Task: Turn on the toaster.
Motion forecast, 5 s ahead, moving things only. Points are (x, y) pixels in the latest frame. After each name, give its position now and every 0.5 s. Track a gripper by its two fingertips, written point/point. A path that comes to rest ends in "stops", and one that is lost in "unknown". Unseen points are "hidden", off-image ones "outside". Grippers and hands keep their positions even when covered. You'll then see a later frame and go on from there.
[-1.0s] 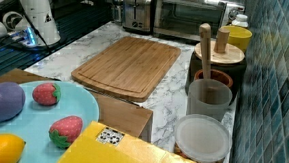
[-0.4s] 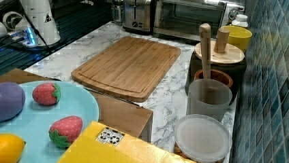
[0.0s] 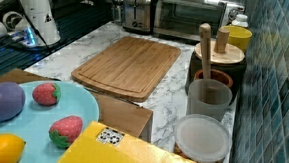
toaster lever: (135, 5) (135, 5) (135, 5) (135, 5) (135, 5) (135, 5) (135, 5) (135, 6) (135, 6) (135, 10) (135, 14)
robot gripper: outside outside outside outside outside outside outside outside (133, 5)/(136, 5) (133, 8)/(136, 9) (133, 12)/(136, 12)

